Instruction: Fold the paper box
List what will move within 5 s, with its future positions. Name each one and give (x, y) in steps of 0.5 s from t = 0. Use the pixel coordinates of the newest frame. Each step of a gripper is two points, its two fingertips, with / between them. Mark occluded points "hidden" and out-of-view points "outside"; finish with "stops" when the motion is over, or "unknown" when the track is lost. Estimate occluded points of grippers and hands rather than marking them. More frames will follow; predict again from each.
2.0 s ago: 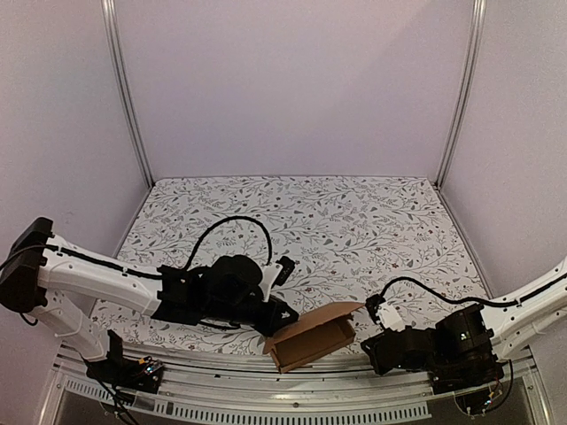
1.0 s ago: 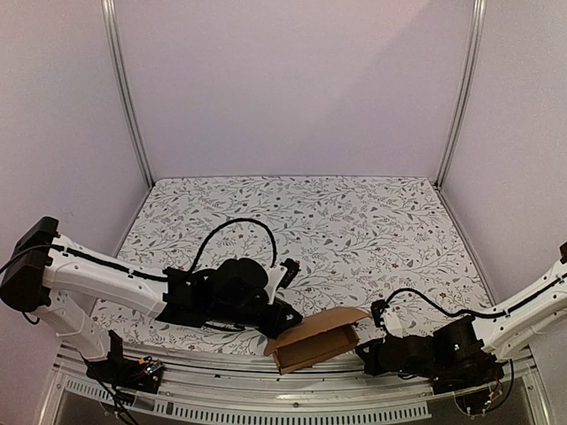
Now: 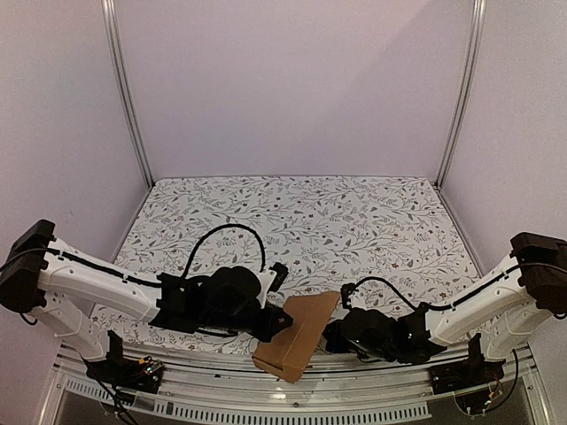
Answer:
brown cardboard box: (295, 336) (298, 339) (303, 339) (305, 335) (304, 334) (304, 334) (302, 335) (297, 332) (289, 317) (287, 308) (294, 306)
robot's left gripper: (291, 322)/(291, 322) (293, 331)/(293, 331) (302, 328)/(302, 328) (302, 316)/(303, 316) (282, 309)/(287, 311) (249, 334)/(266, 331) (257, 349)/(275, 342) (254, 352)/(272, 343) (228, 337)/(245, 326) (238, 323)/(255, 313) (256, 303)/(265, 298)
robot's right gripper: (323, 329)/(323, 329) (322, 326)/(322, 326) (337, 322)/(337, 322) (346, 299)/(352, 296) (323, 293)/(332, 286) (305, 297)/(320, 284) (299, 309)/(314, 294) (298, 301)/(309, 292) (304, 287)/(314, 283) (308, 287)/(318, 285) (318, 293)/(331, 291)

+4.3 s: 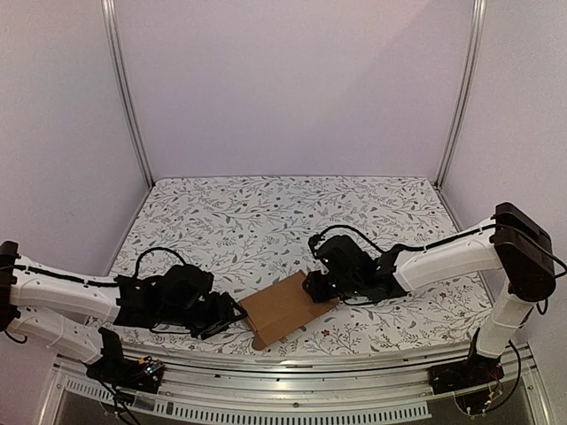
brown cardboard box: (285, 309) (292, 307) (298, 305) (302, 310) (300, 311) (298, 318) (296, 318) (296, 315) (295, 314) (294, 307) (286, 296)
robot's left gripper: (229, 325)/(246, 314) (250, 311)/(264, 304) (262, 297)/(270, 294) (263, 299)/(271, 295) (262, 300)/(271, 296) (251, 310)/(266, 304) (246, 319)/(261, 308) (257, 321)/(268, 307) (262, 314)/(269, 303) (262, 309)/(268, 298) (255, 292)/(258, 279)
robot's right gripper: (305, 286)/(315, 283) (315, 291)/(325, 290) (324, 296)/(339, 293) (332, 302)/(343, 301) (333, 303)/(339, 305) (332, 301)/(333, 301) (329, 299)/(330, 299) (330, 300)/(330, 300) (331, 300)/(331, 300) (334, 296)/(346, 298) (335, 291)/(350, 274)

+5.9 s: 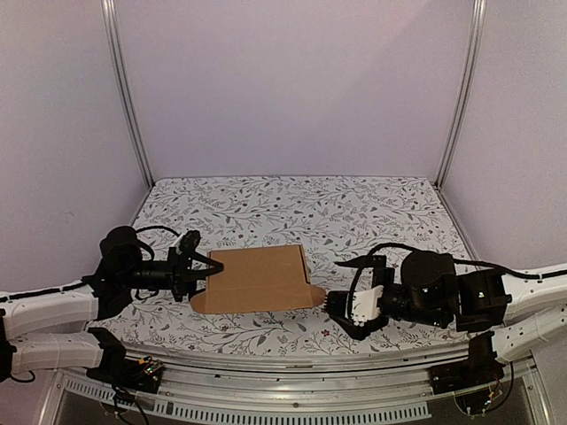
brown cardboard box: (258, 280) (251, 294) (244, 307) (237, 319) (233, 323) (233, 326) (233, 328) (235, 326) (254, 310) (280, 283) (281, 298)
robot's left gripper: (224, 282)/(222, 268) (220, 288)/(215, 275) (215, 295)/(208, 283) (212, 302)/(204, 293) (207, 303)/(198, 295) (207, 306)/(198, 298) (208, 307)/(198, 300) (208, 305)/(199, 298) (208, 279)/(207, 272) (194, 259)/(201, 255) (207, 272)/(220, 272)
robot's right gripper: (330, 315)/(336, 264) (315, 321)/(315, 277) (308, 324)/(299, 298) (300, 332)/(286, 315) (289, 338)/(272, 328) (286, 336)/(271, 328) (285, 334)/(274, 328) (286, 333)/(276, 326) (302, 331)/(299, 312) (317, 314)/(323, 288) (315, 331)/(317, 311)

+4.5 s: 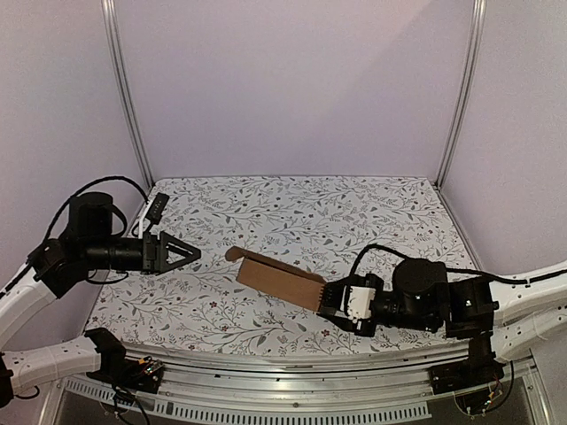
brown cardboard box: (282, 281) (281, 300) (280, 315) (279, 316) (277, 316) (276, 316) (278, 320) stops
robot's left gripper: (194, 259)/(201, 255) (208, 274)/(222, 275) (223, 292)/(233, 293) (230, 295)/(233, 295) (234, 298)/(234, 298) (234, 296)/(234, 296) (239, 298)/(239, 298) (238, 303)/(238, 303) (235, 303)/(235, 303) stops
robot's right gripper: (318, 313)/(323, 287) (315, 332)/(317, 312) (314, 335)/(315, 316) (312, 335)/(313, 316) (310, 334)/(311, 316) (308, 336)/(310, 317) stops

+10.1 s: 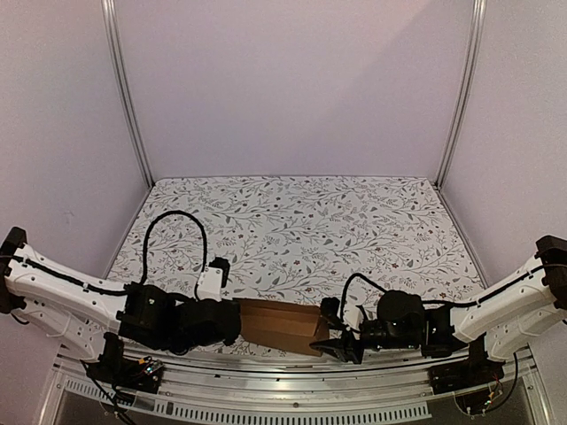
brown cardboard box: (280, 326) (280, 330) (282, 331) (282, 333) (284, 331) (284, 329) (283, 326) (283, 325) (293, 316) stops
robot's left gripper: (235, 311)/(235, 311) (233, 321)/(233, 321) (238, 324)/(238, 324) (237, 320)/(237, 320) (242, 319)/(242, 319) (240, 319)/(240, 319) (239, 318)/(239, 318) (241, 318)/(241, 318) (246, 319)/(246, 319) (246, 318)/(246, 318) (250, 317)/(250, 317)
robot's right gripper: (311, 342)/(318, 323) (311, 343)/(317, 324) (307, 335)/(324, 302) (335, 313)/(357, 276) (342, 320)/(357, 295) (333, 316)/(340, 305) (333, 312)/(335, 309) (331, 307)/(331, 306) (328, 294)/(328, 294) (332, 299)/(332, 299) (334, 296)/(335, 296)

